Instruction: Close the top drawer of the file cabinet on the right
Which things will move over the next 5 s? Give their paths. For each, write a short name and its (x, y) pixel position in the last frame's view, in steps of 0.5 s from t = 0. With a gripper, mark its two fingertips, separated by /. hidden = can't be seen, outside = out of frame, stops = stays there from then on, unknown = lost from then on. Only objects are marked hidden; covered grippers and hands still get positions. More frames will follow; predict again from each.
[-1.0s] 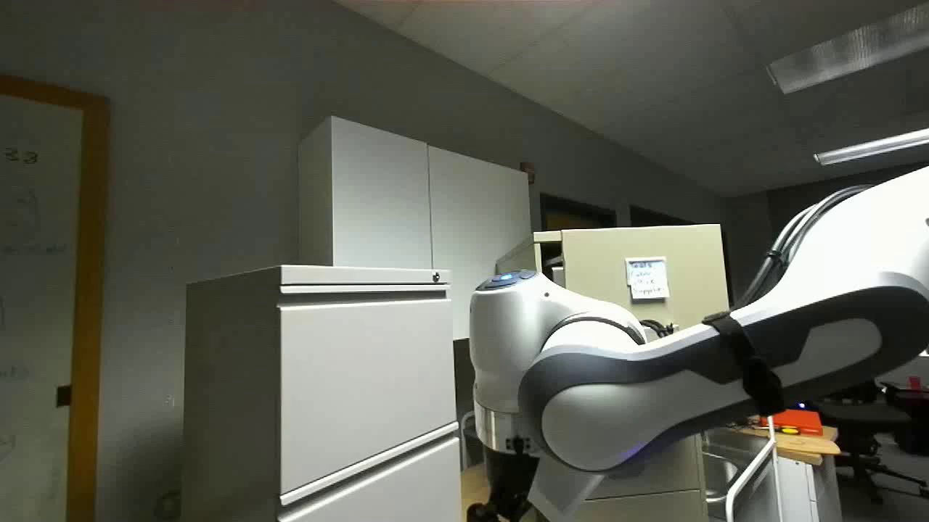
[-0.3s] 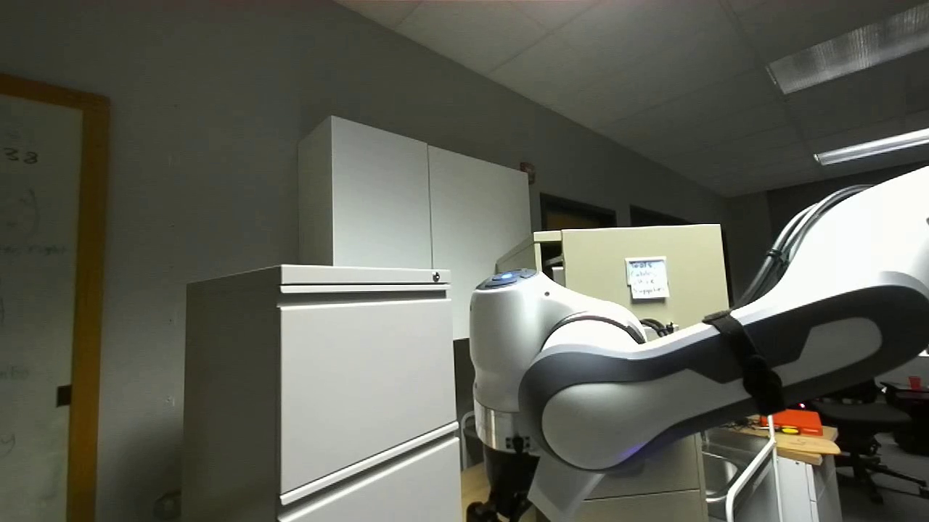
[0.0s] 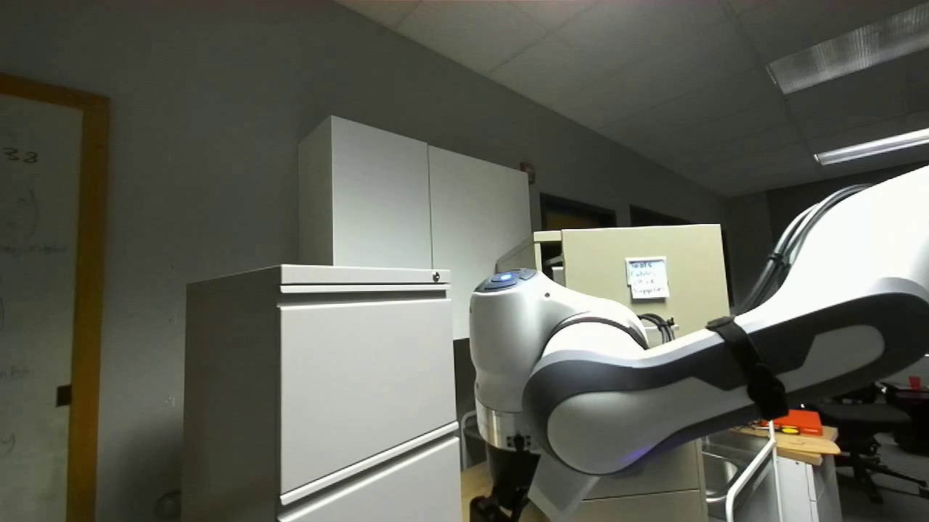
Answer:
beige file cabinet drawer with paper label: (639, 302) (639, 302) (639, 302) (639, 302) (639, 302) (639, 302) (637, 302) (633, 301) (626, 300) (620, 300) (617, 300)
gripper: (549, 514)/outside (568, 470)/(533, 496) (593, 426)/(585, 429) (607, 379)/(606, 379) (610, 348)/(609, 348) (612, 329)/(612, 329) (595, 329)/(595, 329) (590, 329)/(589, 329) (582, 327)/(581, 327) (576, 326)/(575, 326) (569, 331)/(568, 331)

